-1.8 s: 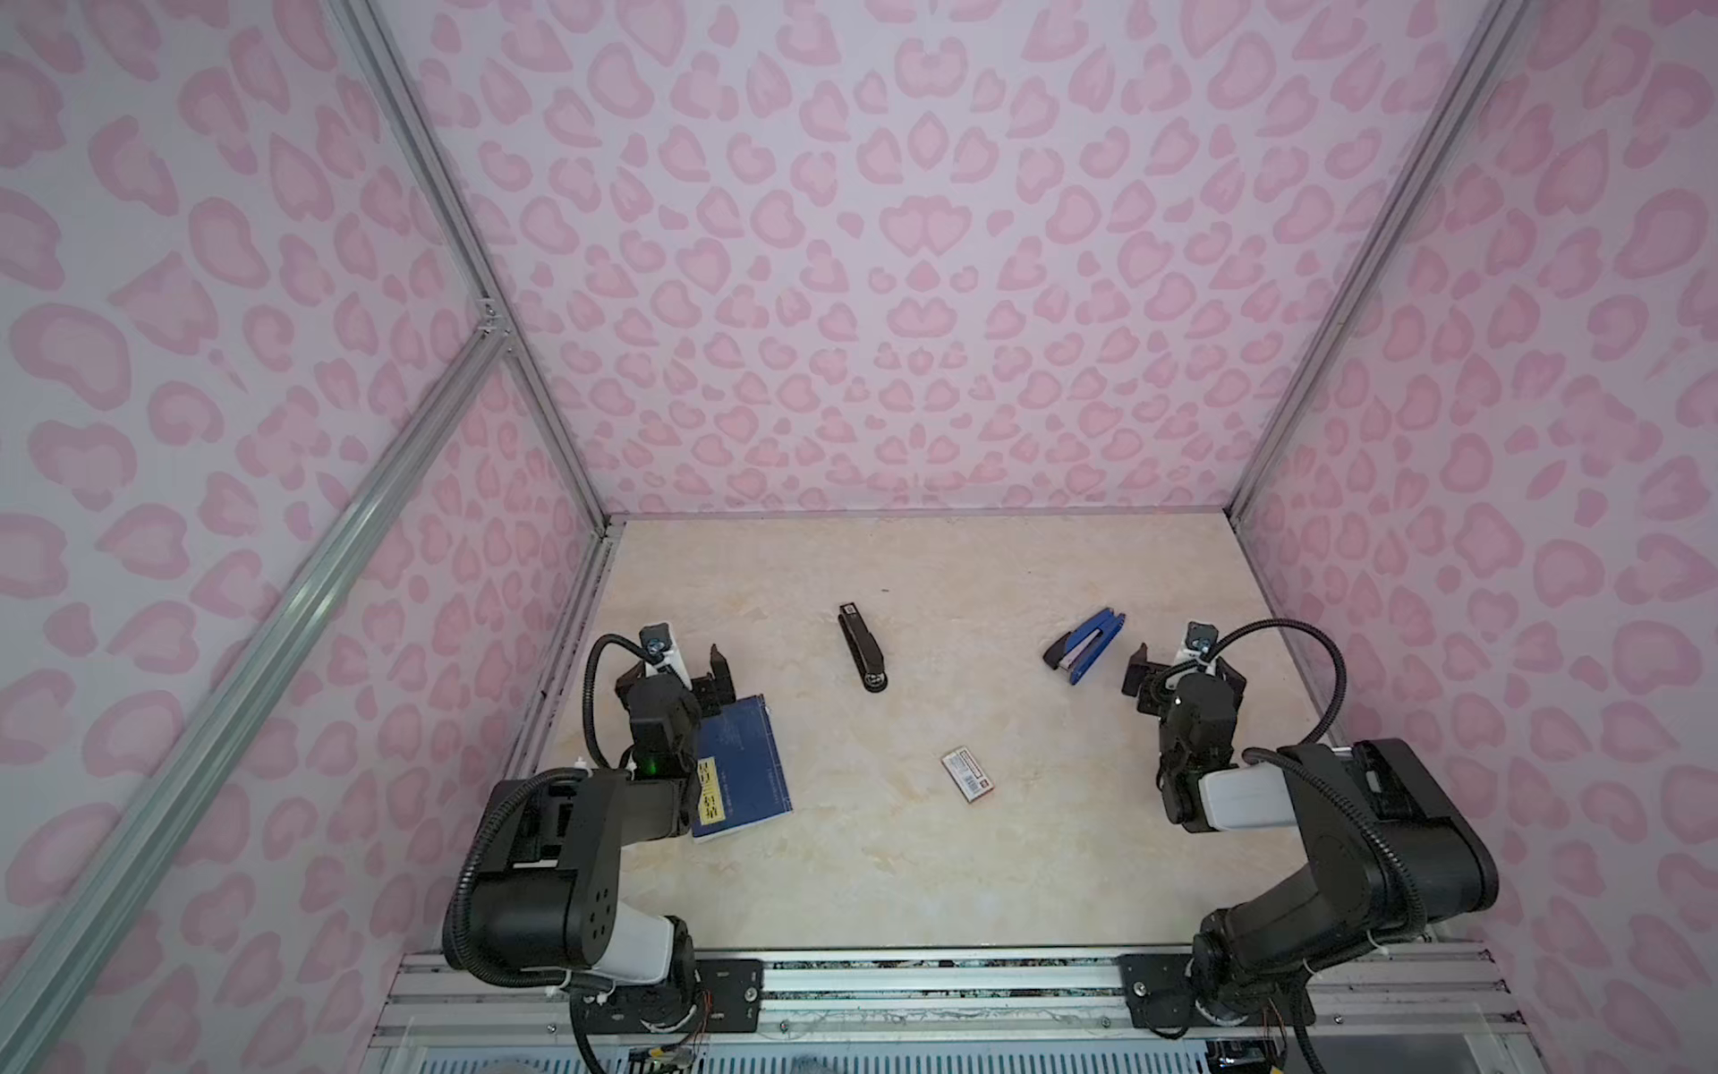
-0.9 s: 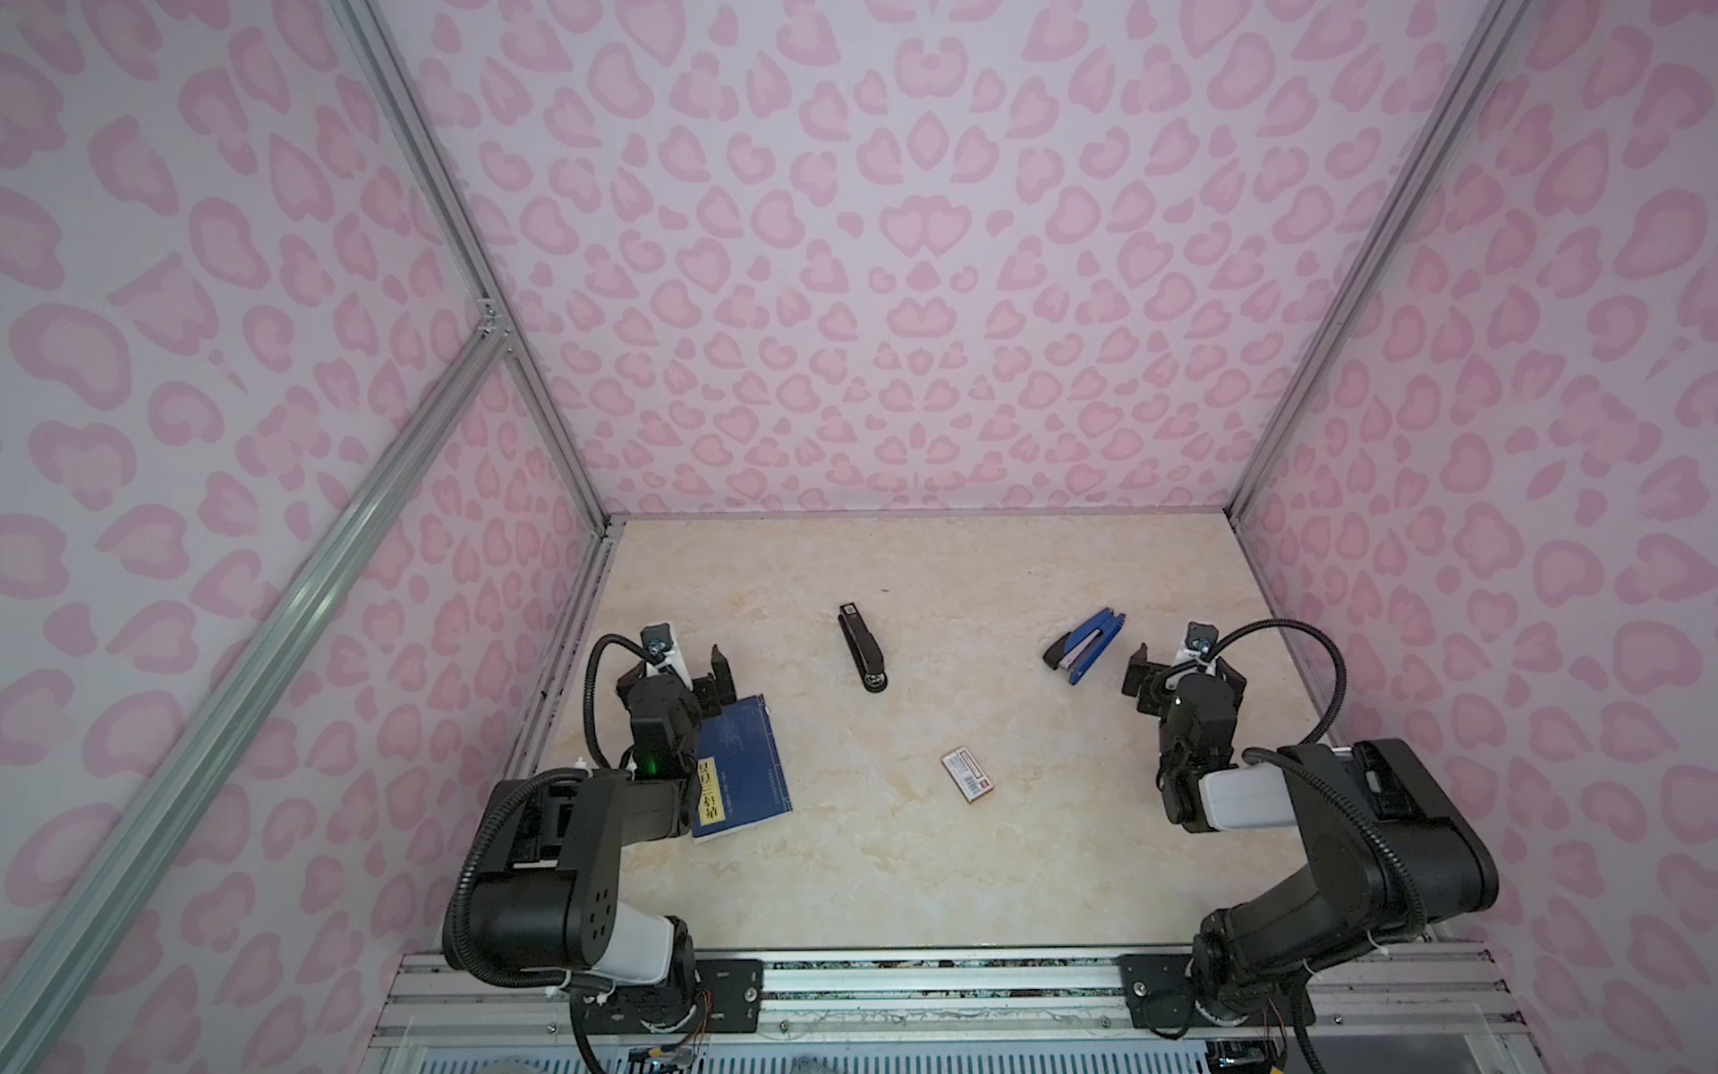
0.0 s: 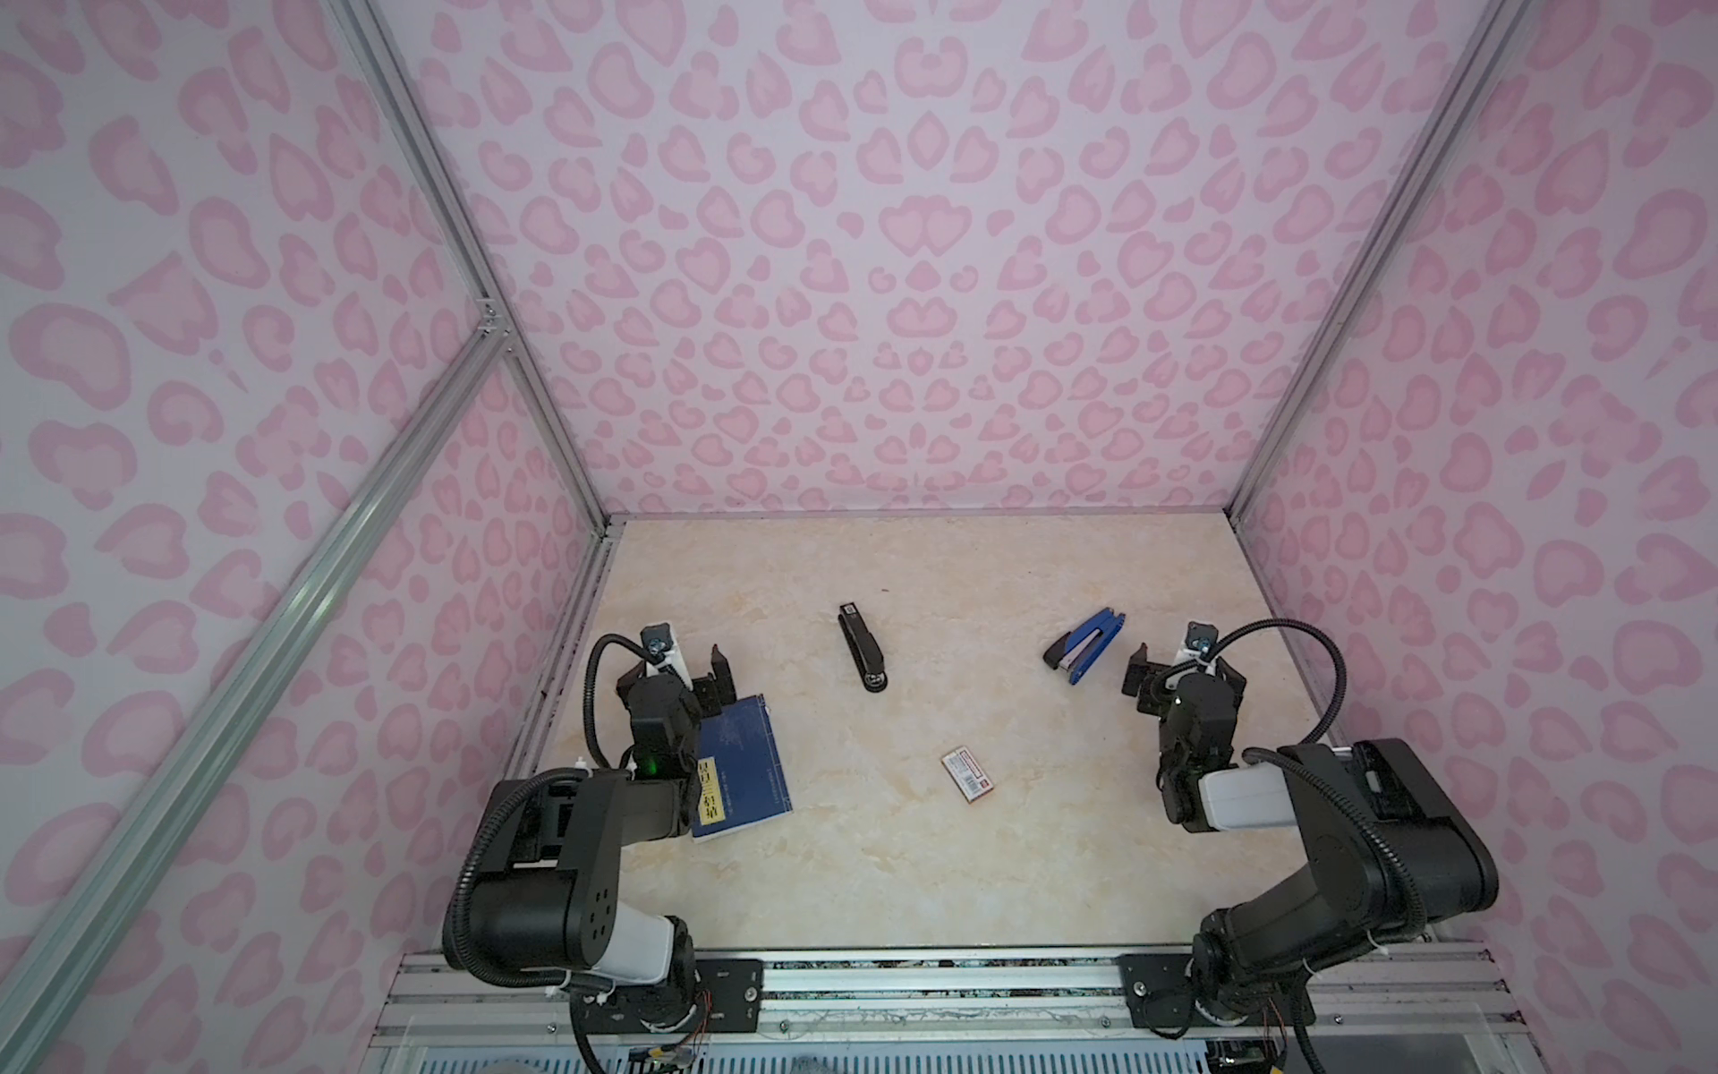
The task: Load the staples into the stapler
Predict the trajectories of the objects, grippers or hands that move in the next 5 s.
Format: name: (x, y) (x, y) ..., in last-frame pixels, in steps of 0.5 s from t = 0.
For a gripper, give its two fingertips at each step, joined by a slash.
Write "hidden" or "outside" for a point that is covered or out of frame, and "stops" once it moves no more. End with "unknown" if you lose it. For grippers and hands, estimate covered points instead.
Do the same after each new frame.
black stapler: (862, 647) (862, 647) (862, 647) (862, 647) (862, 647) (862, 648) (862, 649) (877, 651) (899, 650) (907, 648) (913, 646)
robot's left gripper: (649, 662)/(715, 650) (634, 618)/(699, 597) (741, 655)/(790, 629) (785, 699)/(825, 679) (831, 676)/(879, 658) (855, 663)/(886, 654) (860, 662)/(876, 658) (872, 664)/(889, 660) (895, 661)/(912, 656) (905, 661)/(922, 654) (912, 659)/(929, 652)
robot's right gripper: (1145, 648)/(1215, 661) (1182, 599)/(1253, 627) (1149, 610)/(1188, 630) (1082, 671)/(1114, 678) (1031, 705)/(1065, 707) (1022, 721)/(1057, 724) (993, 728)/(1022, 729) (966, 713)/(985, 715) (941, 682)/(957, 687) (922, 679)/(935, 684) (921, 676)/(925, 678)

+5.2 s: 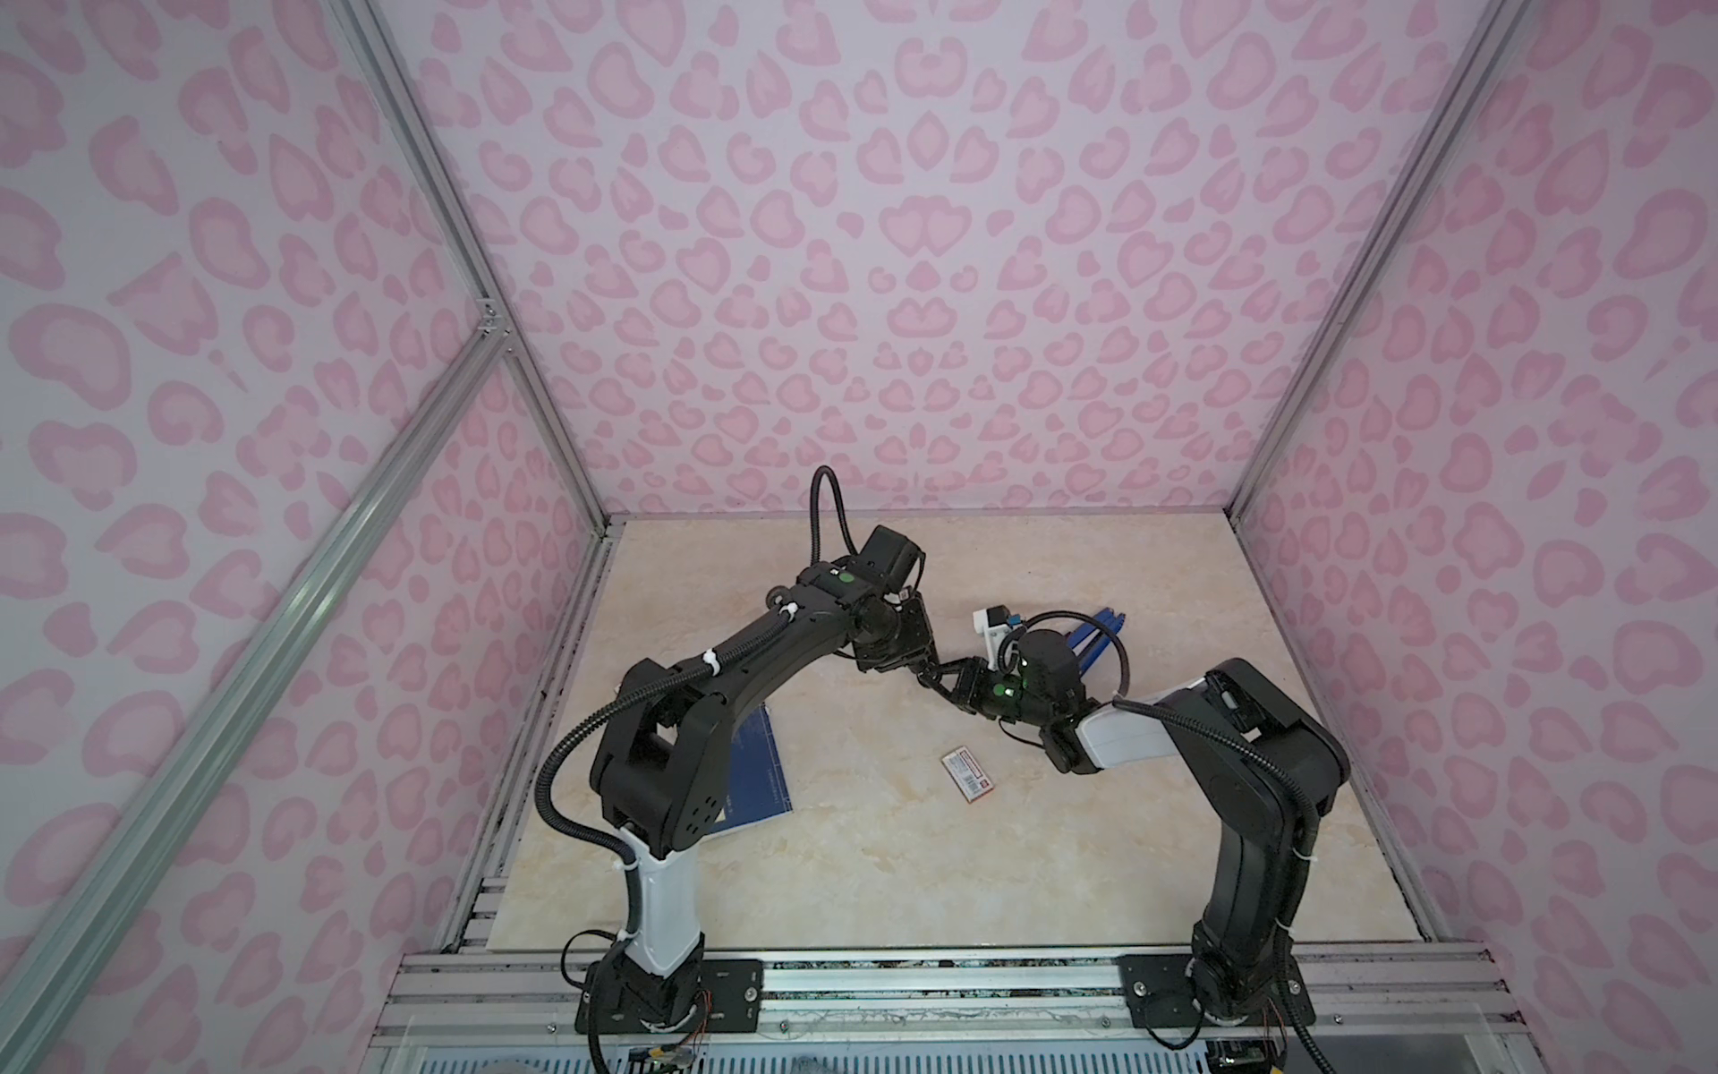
black stapler: (915, 644) (926, 658) (923, 657) (915, 650) (907, 659) (899, 669) (884, 661) (873, 654) (877, 657) (883, 650) (864, 632)
robot's left gripper: (912, 657)/(928, 650) (901, 641)/(918, 633) (888, 615)/(905, 607) (868, 587)/(883, 580) (850, 600)/(865, 592) (817, 606)/(841, 594) (807, 621)/(835, 607) (847, 675)/(879, 658) (884, 686)/(904, 676) (894, 678)/(901, 674) (864, 665)/(873, 664)
robot's right gripper: (924, 674)/(925, 675) (940, 704)/(941, 704) (947, 721)/(948, 722) (954, 722)/(955, 723) (953, 722)/(953, 723) (950, 720)/(951, 720) (931, 710)/(932, 710) (906, 705)/(907, 706) (903, 707)/(904, 708) (907, 710)/(911, 713) (933, 711)/(938, 715)

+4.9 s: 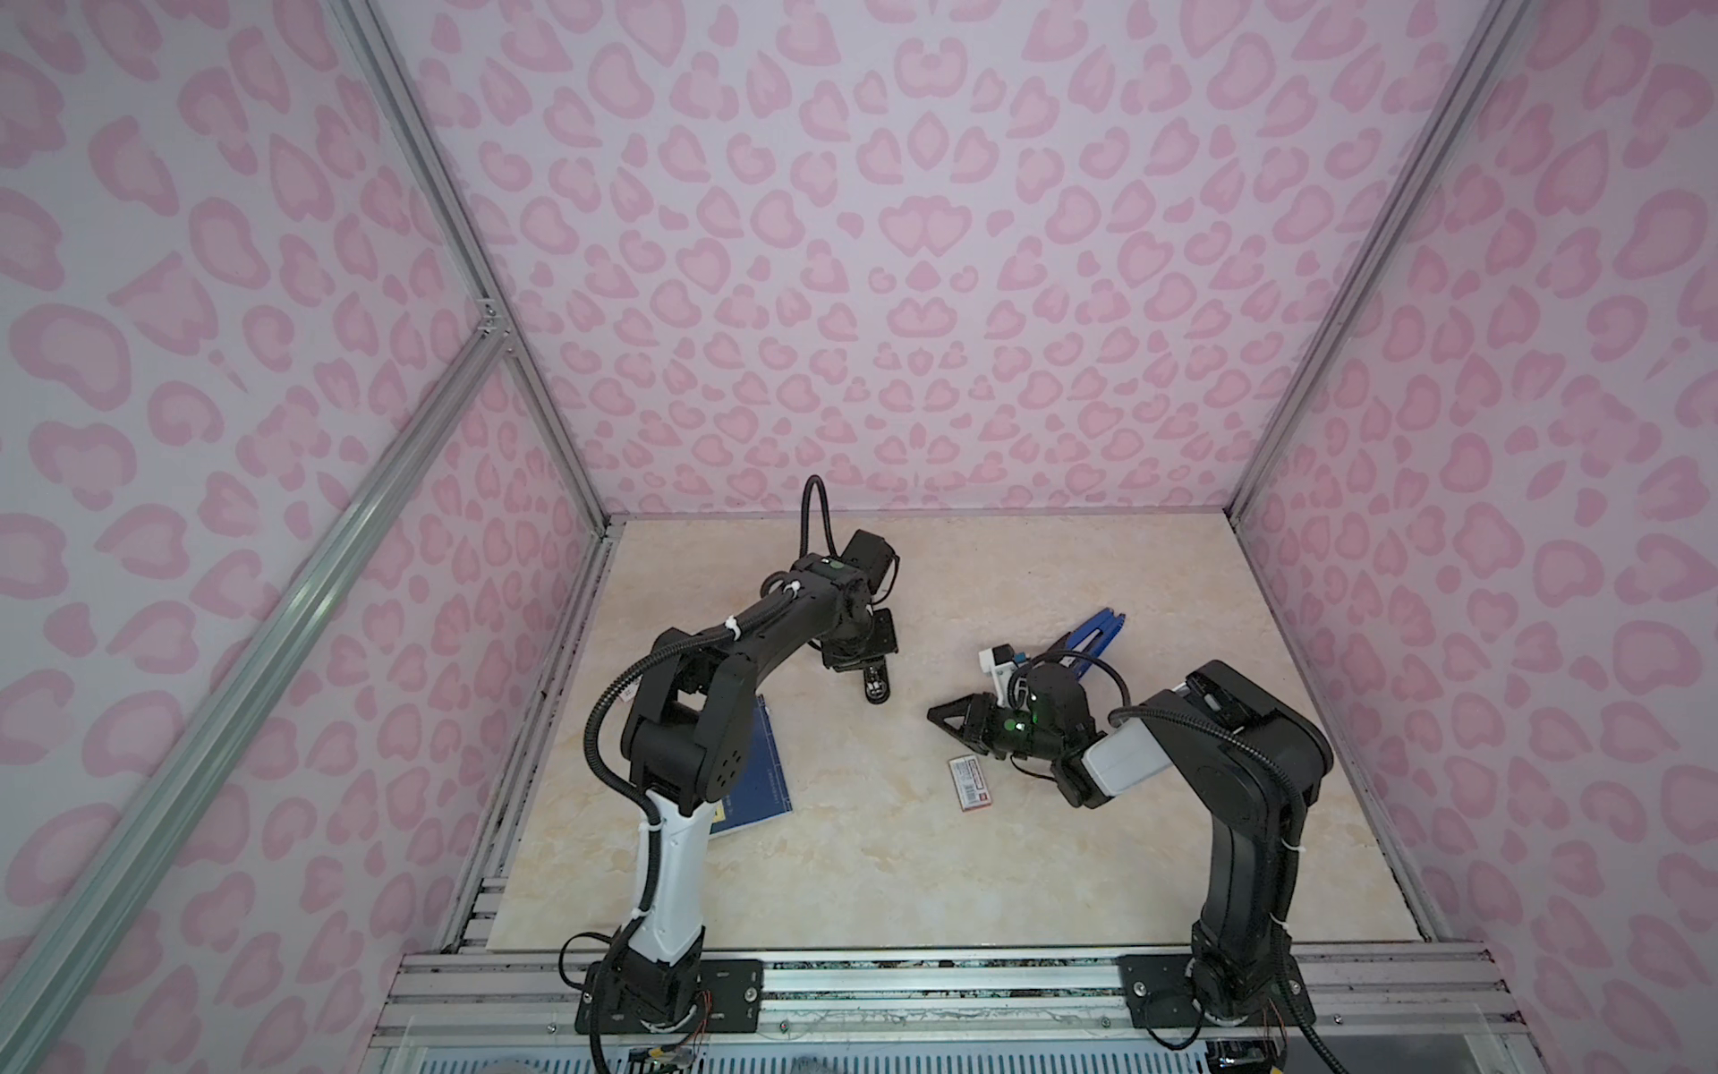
robot's left gripper: (869, 664)/(877, 662) (839, 680)/(847, 680) (831, 682)/(862, 684) (831, 700)/(877, 694) (895, 726)/(939, 727) stops
robot's right gripper: (930, 712)/(935, 717) (942, 709)/(947, 713) (952, 706)/(963, 711) (1002, 695)/(1031, 699) (1075, 690)/(1112, 703) (1086, 647)/(1119, 662) (1080, 656)/(1101, 666) (1079, 664)/(1091, 668) (1080, 681)/(1095, 686) stops

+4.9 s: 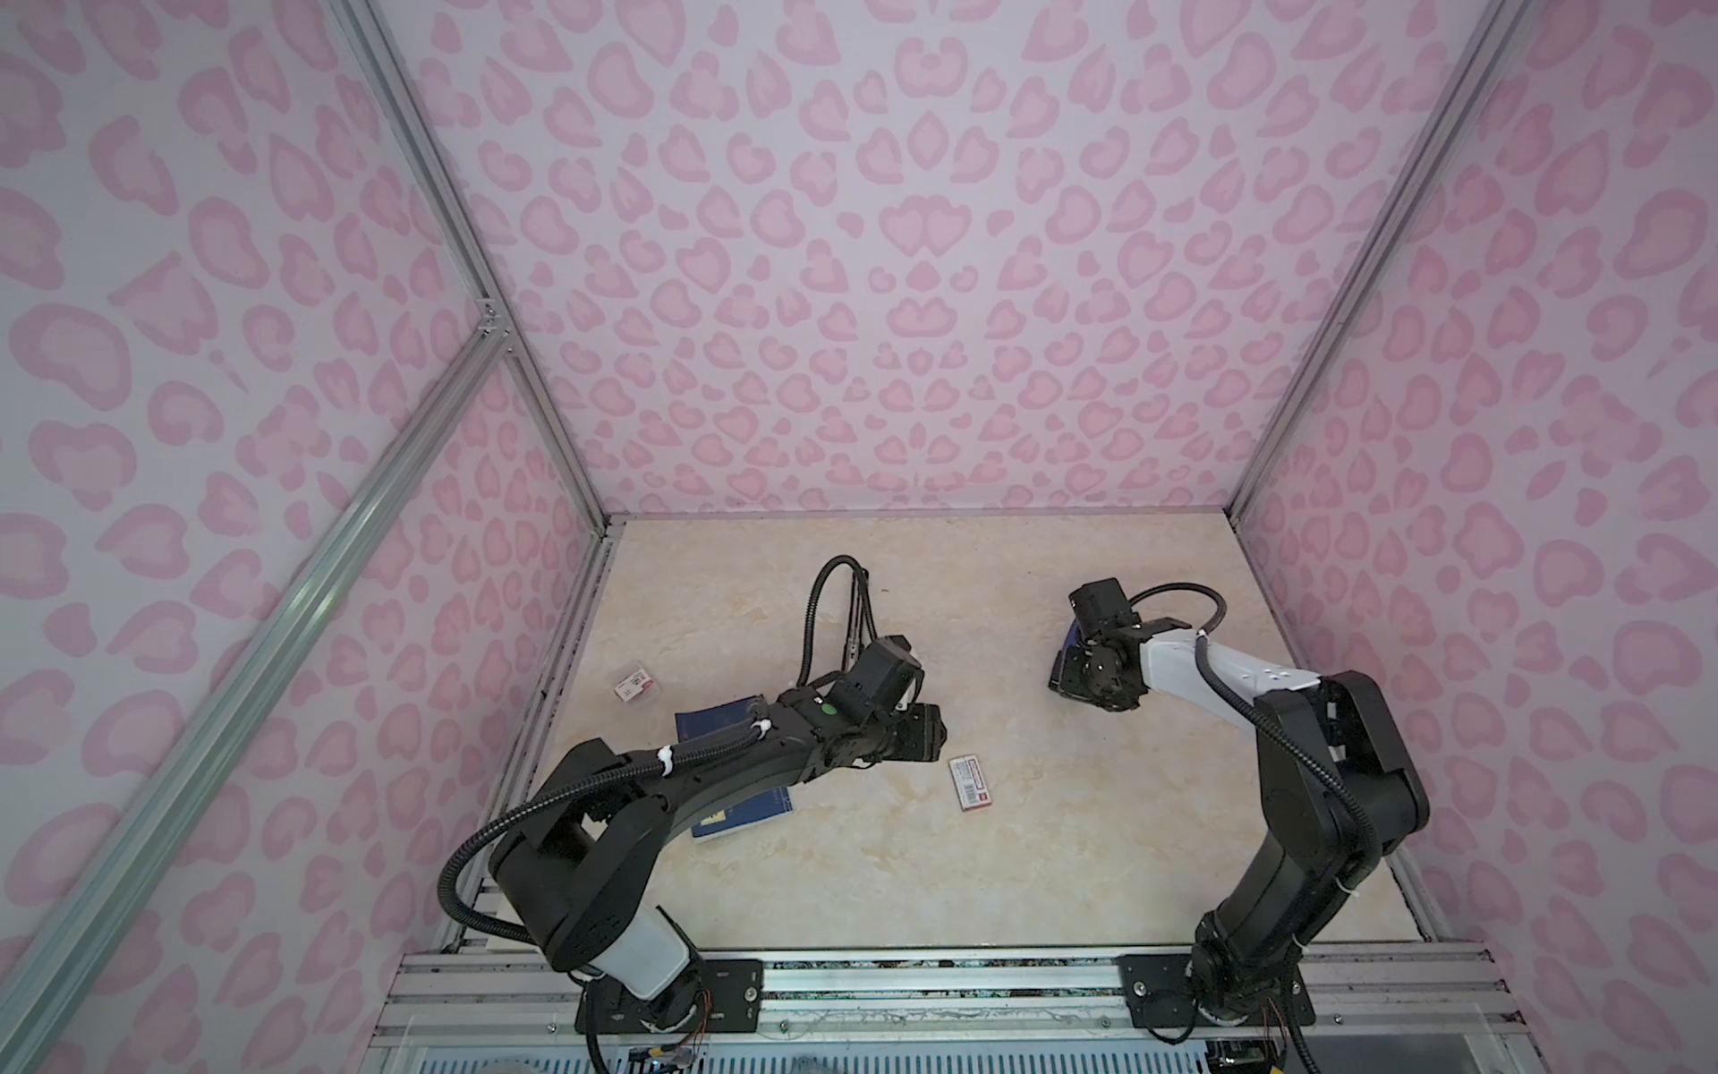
blue stapler: (1074, 652) (1015, 647) (948, 647) (936, 652) (932, 658) (934, 658) (933, 661) (927, 666) stops
robot's left gripper: (906, 735)/(945, 736) (872, 704)/(914, 699) (847, 682)/(891, 672) (904, 688)/(947, 679) (921, 690)/(950, 683) (925, 689)/(941, 685) (911, 673)/(927, 667) (894, 639)/(910, 632) (873, 586)/(889, 579) (871, 583)/(885, 577) (859, 582)/(881, 573)
robot's right gripper: (1083, 689)/(1085, 689) (1021, 685)/(1024, 686) (953, 685)/(954, 686) (936, 690)/(938, 690) (934, 698)/(935, 698) (934, 699)/(935, 700) (943, 712)/(944, 713) (945, 722)/(946, 723) (942, 744)/(943, 744) stops

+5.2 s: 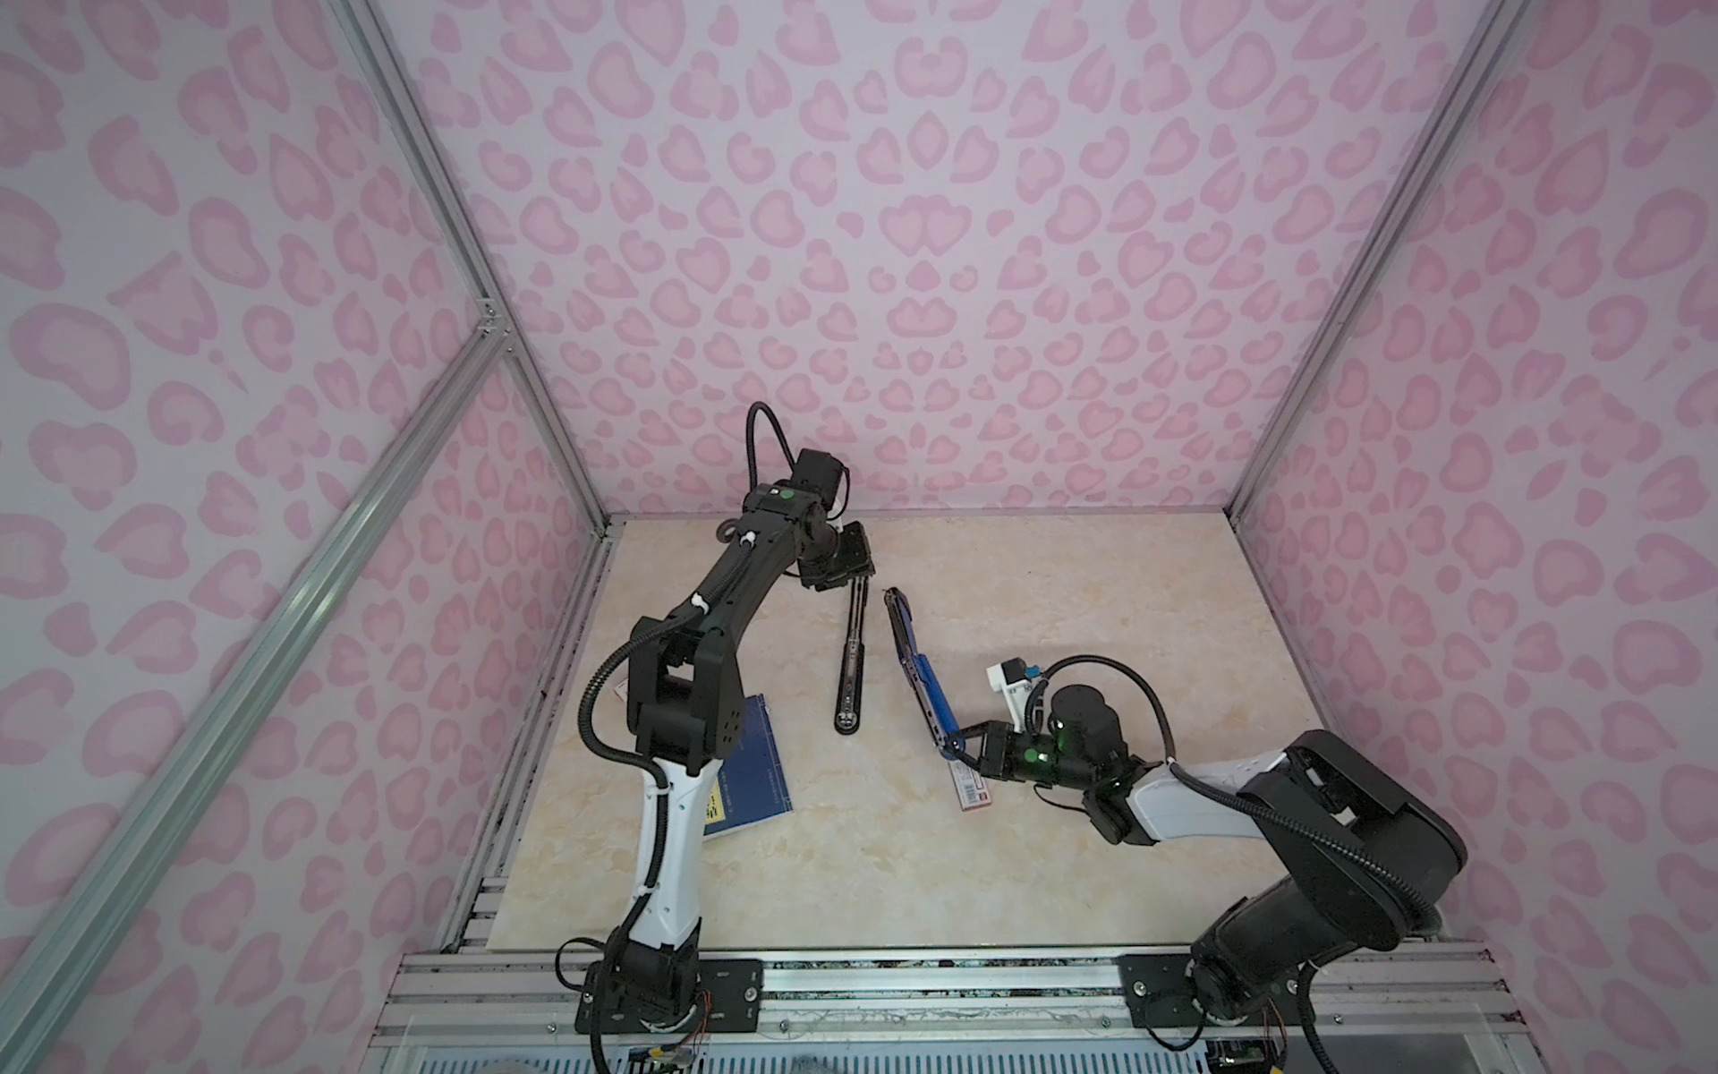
blue stapler: (923, 677) (945, 650) (937, 650) (936, 652) (934, 655) (936, 657) (938, 657) (941, 652) stops
robot's left gripper: (850, 580)/(876, 570) (839, 607)/(867, 595) (851, 649)/(880, 638) (859, 666)/(888, 655) (859, 672)/(887, 661) (919, 690)/(952, 680) (943, 698)/(966, 693) (946, 694)/(955, 692) (936, 683)/(945, 682) (917, 681)/(950, 677) (859, 708)/(898, 704)
robot's right gripper: (940, 741)/(941, 741) (956, 710)/(957, 711) (946, 699)/(946, 701) (952, 698)/(955, 707) (960, 713)/(966, 725) (958, 717)/(965, 728) (953, 719)/(960, 730) (955, 722)/(962, 733) (968, 728)/(974, 738) (979, 713)/(987, 722) (997, 711)/(1020, 719)

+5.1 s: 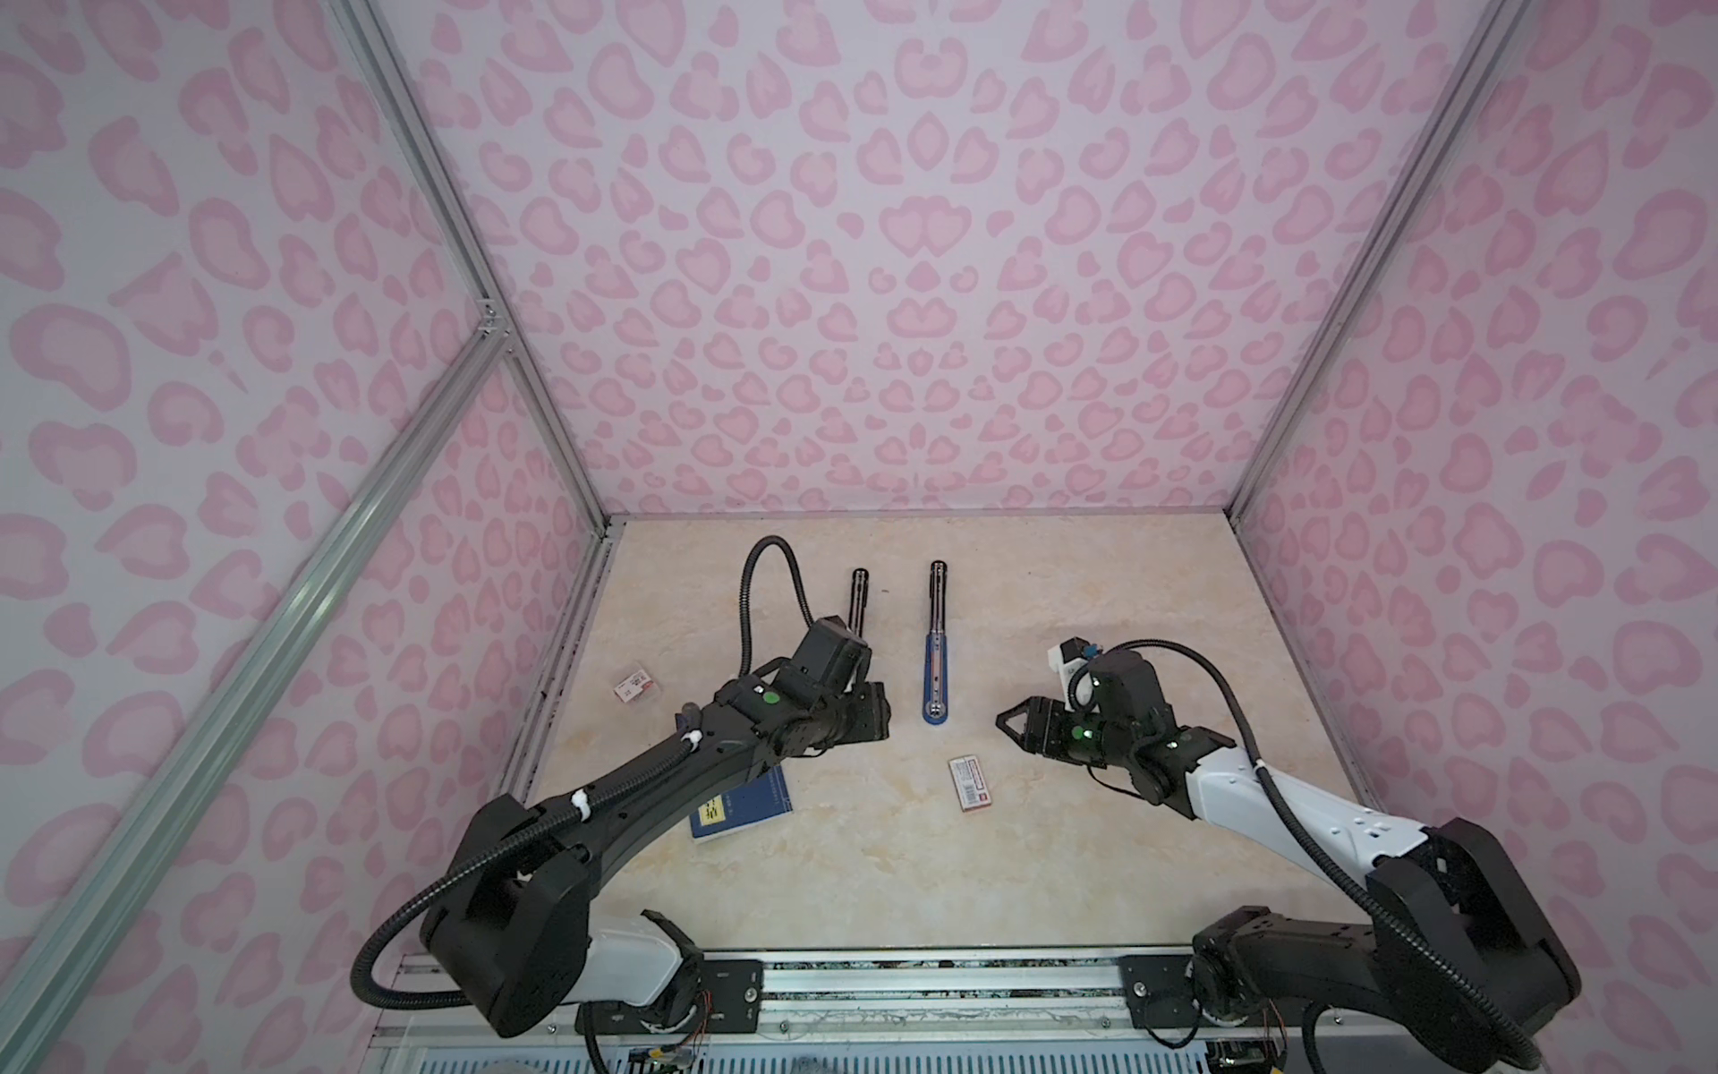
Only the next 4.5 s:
small white staple box: (969, 781) (969, 781) (958, 794) (947, 806) (945, 808) (946, 810) (949, 813) (932, 806) (905, 795) (907, 797)
robot's left gripper: (846, 717)/(889, 711) (818, 755)/(861, 748) (805, 759)/(848, 749) (826, 770)/(863, 762) (893, 798)/(922, 797) (920, 809)/(936, 808) (930, 812)/(931, 812) (897, 802)/(898, 802) (880, 797)/(880, 797) (881, 799)/(882, 799)
robot's right gripper: (998, 721)/(1023, 728) (975, 770)/(1005, 773) (915, 783)/(939, 781) (932, 761)/(957, 758) (1008, 775)/(1035, 777) (1017, 784)/(1045, 788) (1016, 784)/(1043, 789) (994, 788)/(1019, 791) (937, 793)/(962, 792) (930, 795)/(952, 794)

